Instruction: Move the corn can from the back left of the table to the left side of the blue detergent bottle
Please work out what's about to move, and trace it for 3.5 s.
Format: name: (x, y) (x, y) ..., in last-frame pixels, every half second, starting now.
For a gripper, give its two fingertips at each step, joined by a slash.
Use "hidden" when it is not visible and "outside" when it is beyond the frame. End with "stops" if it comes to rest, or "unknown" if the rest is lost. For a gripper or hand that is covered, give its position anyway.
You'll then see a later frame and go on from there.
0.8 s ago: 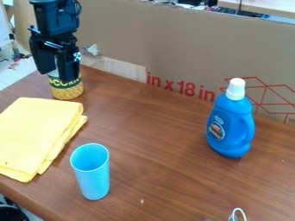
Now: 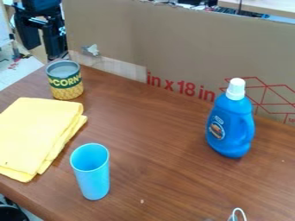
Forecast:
corn can: (65, 80) (65, 80) (65, 80) (65, 80) (65, 80) (95, 93) (126, 107) (150, 118)
black robot gripper: (32, 48)/(54, 58) (22, 41)/(43, 50) (14, 37)/(35, 46) (19, 51)/(38, 61) (25, 60)/(42, 71) (59, 68)/(76, 77) (93, 75)/(110, 83) (119, 81)/(137, 88)

